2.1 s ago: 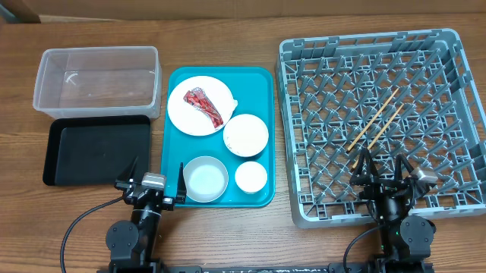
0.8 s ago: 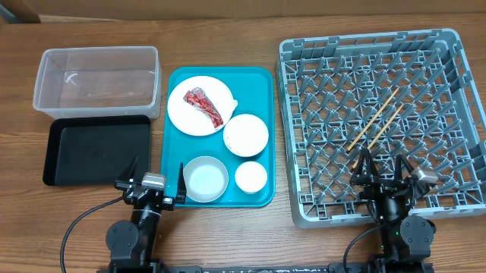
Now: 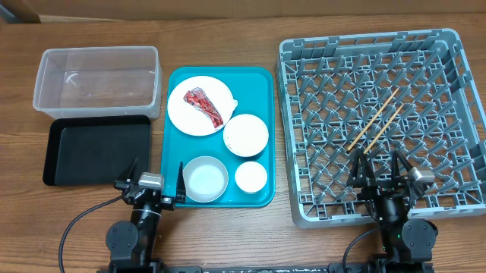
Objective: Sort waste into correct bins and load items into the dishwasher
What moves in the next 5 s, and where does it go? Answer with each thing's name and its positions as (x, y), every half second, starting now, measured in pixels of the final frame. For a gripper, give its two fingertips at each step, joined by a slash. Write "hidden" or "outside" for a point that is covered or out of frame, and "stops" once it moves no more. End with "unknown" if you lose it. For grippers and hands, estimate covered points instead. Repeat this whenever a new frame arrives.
red wrapper: (204, 107) (204, 107) (204, 107) (204, 107) (205, 108) (206, 107) (205, 105) (164, 82) (136, 93) (131, 87) (131, 87)
white napkin: (207, 108) (207, 108) (207, 108) (207, 108) (208, 109) (211, 108) (215, 105) (175, 80) (145, 88) (128, 88) (128, 88)
robot's left gripper: (138, 157)/(180, 163) (129, 152)/(174, 158) (129, 125)/(174, 132) (180, 91)/(220, 106) (192, 104)/(228, 98) (193, 117)/(216, 106) (208, 108)/(208, 108) (169, 73)/(169, 73) (125, 94)/(143, 85) (119, 78)/(149, 66) (148, 71)/(180, 64)
robot's right gripper: (356, 149)/(394, 148) (352, 152)/(393, 148) (360, 149)/(406, 143) (356, 124)/(400, 122) (344, 121)/(385, 121) stops

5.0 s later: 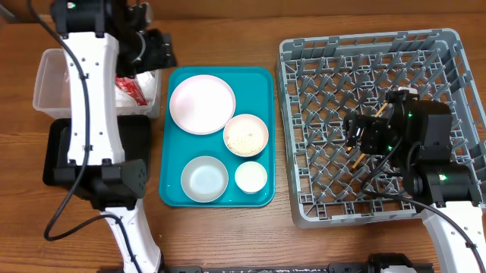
pale pink bowl: (246, 135) (246, 135) (246, 135) (246, 135) (246, 135) (244, 134) (209, 137) (165, 141) (121, 145) (109, 135) (105, 132)
white rice: (245, 140) (245, 140) (245, 140) (245, 140) (245, 140) (243, 139) (207, 146) (162, 156) (118, 165) (110, 164) (111, 162)
robot's left gripper: (148, 71)/(180, 64) (218, 103)/(250, 111) (254, 121)/(273, 131) (249, 135)/(266, 145) (249, 141)/(262, 154) (254, 150)/(254, 150) (234, 112)/(234, 112) (160, 116)/(160, 116) (123, 140)/(123, 140) (97, 126)/(96, 126) (91, 124)/(91, 124)

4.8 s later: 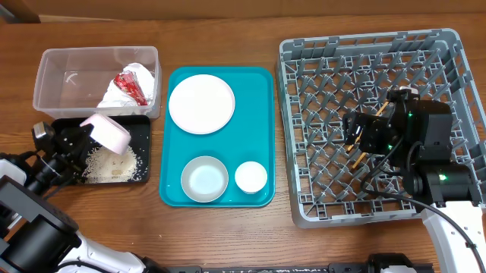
pale pink bowl: (106, 133) (102, 130) (151, 97) hidden (245, 141) stops
white cup: (251, 177) (251, 177) (251, 177) (251, 177) (251, 177) (251, 177) (250, 170) (249, 163) (243, 146) (242, 131) (244, 120)
robot's left gripper: (93, 126)/(93, 126) (89, 123)/(89, 123) (115, 95)/(115, 95) (239, 104)/(239, 104) (253, 145)/(263, 153) (224, 135)/(247, 144) (229, 170)/(241, 172) (241, 176)/(242, 176) (226, 144)/(226, 144) (231, 125)/(231, 125) (233, 117)/(233, 117)
robot's right gripper: (342, 120)/(382, 122) (342, 121)/(381, 123) (342, 121)/(381, 123) (342, 121)/(381, 123) (342, 121)/(381, 123) (342, 121)/(381, 123) (342, 121)/(381, 123) (342, 121)/(381, 123) (305, 103)/(330, 91) (253, 137)/(255, 118) (248, 134)/(249, 113)

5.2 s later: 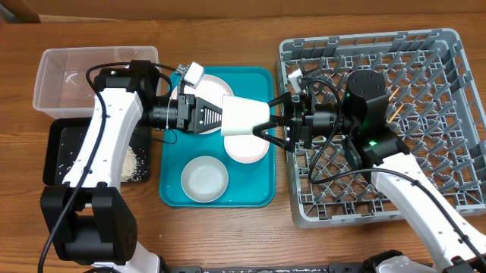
pale pink bowl: (247, 141) (247, 141) (247, 141) (247, 141) (247, 141) (247, 141) (247, 141) (247, 141) (247, 141) (246, 143) (252, 133)
white cup: (245, 116) (248, 117) (255, 107) (297, 122) (331, 179) (322, 196) (315, 200) stops
robot's left gripper: (233, 116)/(233, 116) (237, 118)/(237, 118) (233, 115)/(233, 112) (192, 107)/(205, 106) (186, 98)/(209, 100) (178, 98)/(203, 101) (176, 99)/(202, 101) (164, 88)/(193, 87) (124, 96)/(155, 87) (124, 96)/(156, 87) (120, 98)/(159, 85)
robot's right gripper: (247, 133)/(249, 111) (246, 127)/(249, 105) (252, 119)/(255, 104) (296, 128)/(317, 129) (334, 181)/(361, 188) (319, 190)/(348, 195) (298, 174)/(335, 179) (238, 86)/(266, 87) (237, 112)/(260, 111) (255, 138)/(270, 132) (266, 140)/(266, 140)

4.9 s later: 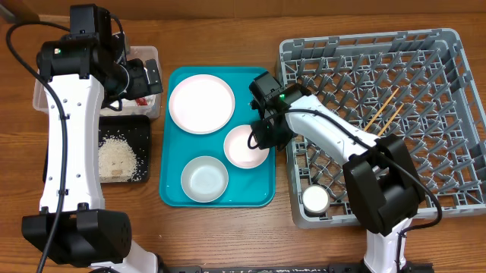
pale pink bowl: (246, 146) (286, 65) (296, 70) (307, 75) (304, 82) (301, 89) stops
light grey bowl: (204, 179) (204, 179) (204, 179) (204, 179) (205, 178) (205, 177) (267, 139) (331, 109) (323, 129) (310, 148) (310, 148)
robot's right gripper: (265, 142)/(265, 142) (342, 45)/(342, 45) (339, 52)/(340, 52) (296, 77)/(313, 70) (240, 118)/(267, 108) (223, 174)/(226, 173) (297, 117)/(297, 117) (350, 112)/(350, 112) (337, 127)/(342, 126) (247, 111)/(277, 111) (226, 103)/(239, 105)

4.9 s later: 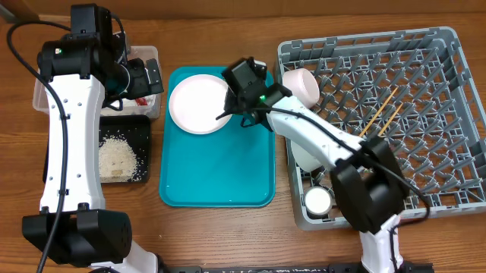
pale pink plate: (201, 105) (203, 105) (212, 107) (309, 71) (363, 57) (349, 74) stops
robot's right gripper: (227, 99)/(242, 101) (226, 119)/(232, 119) (244, 102)/(244, 102) (342, 35)/(343, 35) (384, 54)/(384, 54) (352, 61)/(378, 57) (315, 54)/(363, 51) (343, 61)/(400, 62) (398, 91)/(459, 101) (381, 137)/(426, 142) (357, 151)/(398, 151)

